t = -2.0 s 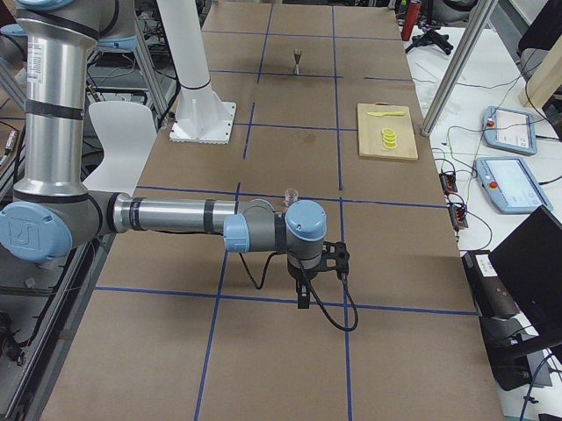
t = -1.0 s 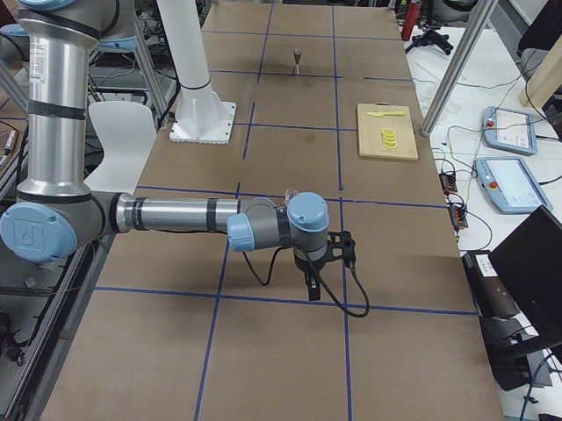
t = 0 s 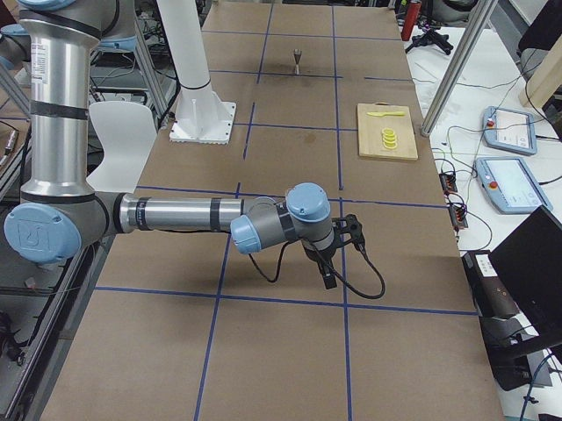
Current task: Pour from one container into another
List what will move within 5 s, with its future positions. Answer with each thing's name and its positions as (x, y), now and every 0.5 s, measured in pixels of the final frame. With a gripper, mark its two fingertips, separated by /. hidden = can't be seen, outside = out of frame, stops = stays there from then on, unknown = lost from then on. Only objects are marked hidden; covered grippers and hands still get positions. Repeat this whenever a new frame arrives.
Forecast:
robot's left gripper: outside outside (340, 2)/(333, 11) (328, 1)/(321, 10) (321, 13)/(316, 22) (309, 32)/(305, 40) (300, 46)/(296, 53) (298, 51)/(294, 58) (298, 55)/(294, 63) (298, 59)/(294, 67) (298, 60)/(294, 69)

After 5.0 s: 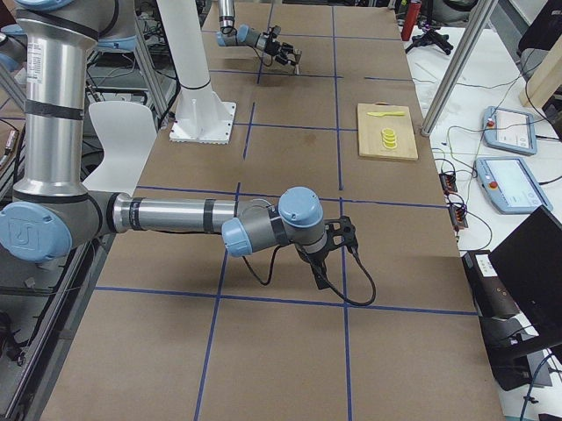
metal jigger: (298, 61) (298, 61) (298, 61) (298, 61) (298, 61) (298, 61) (298, 57) (299, 54) (302, 53) (309, 59) (315, 66)
robot's left gripper: (298, 61)/(294, 69) (297, 64)/(293, 73) (297, 66)/(293, 74) (298, 64)/(294, 72) (298, 65)/(295, 71) (298, 68)/(297, 70) (298, 66)/(298, 68) (299, 60)/(298, 62) (304, 58)/(301, 60) (308, 58)/(305, 59) (315, 71)/(311, 71)

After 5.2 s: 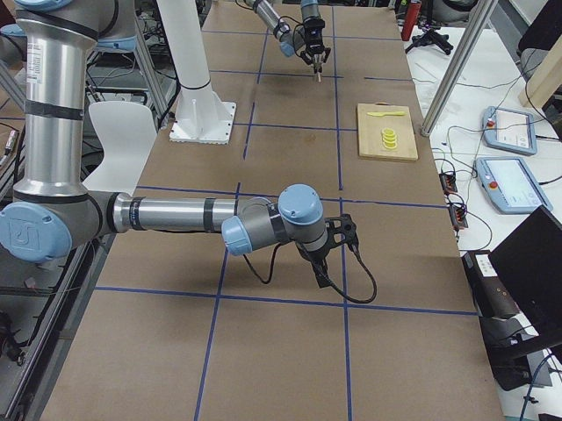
metal jigger: (318, 68) (315, 80) (312, 91) stops
robot's left gripper: (318, 76)/(313, 77) (317, 91)/(313, 92) (313, 100)/(309, 100) stops
robot's right gripper: (317, 252)/(325, 281) (316, 253)/(323, 282) (316, 251)/(323, 280) (319, 209)/(320, 237) (310, 168)/(309, 193) (304, 162)/(300, 183) (296, 166)/(293, 187) (294, 170)/(291, 190) (297, 173)/(295, 192) (296, 181)/(294, 199) (296, 187)/(294, 204)

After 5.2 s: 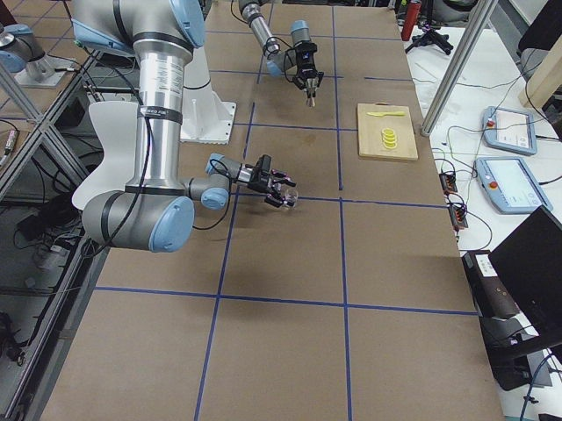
small clear glass cup: (291, 198) (291, 198) (291, 198) (291, 198) (291, 198) (291, 197) (291, 194) (295, 189) (302, 178) (307, 157) (313, 129)
robot's right gripper: (296, 188)/(294, 205) (296, 192)/(294, 209) (297, 194)/(294, 210) (296, 195)/(294, 210) (296, 195)/(294, 210) (296, 196)/(294, 208) (296, 195)/(295, 204) (298, 189)/(298, 198) (307, 178)/(308, 186) (312, 156)/(314, 164) (320, 136)/(323, 142)

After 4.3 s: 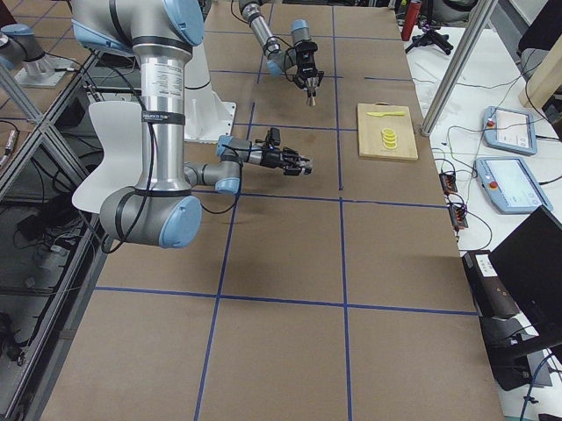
small clear glass cup: (306, 166) (311, 138) (317, 110) (320, 93) (318, 88) (317, 83) stops
robot's right gripper: (310, 164)/(311, 171) (318, 143)/(321, 150) (322, 112)/(326, 116) (322, 97)/(326, 99) (318, 94)/(321, 94) (317, 90)/(321, 89) (318, 90)/(322, 88) (318, 90)/(323, 87) (318, 88)/(323, 84) stops

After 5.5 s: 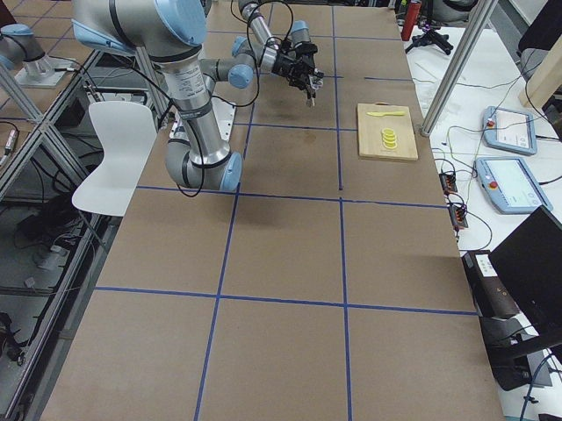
small clear glass cup: (316, 81) (316, 80) (316, 79) (317, 76) (318, 74) (319, 72) (317, 75) (316, 88) (315, 109) (313, 134) (311, 164)
robot's right gripper: (318, 87)/(322, 79) (318, 86)/(322, 78) (318, 84)/(323, 76) (318, 84)/(323, 75) (318, 81)/(323, 73) (320, 76)/(325, 69) (318, 76)/(323, 75) (318, 86)/(322, 90) (319, 106)/(320, 113) (317, 135)/(318, 143) (316, 165)/(317, 175)

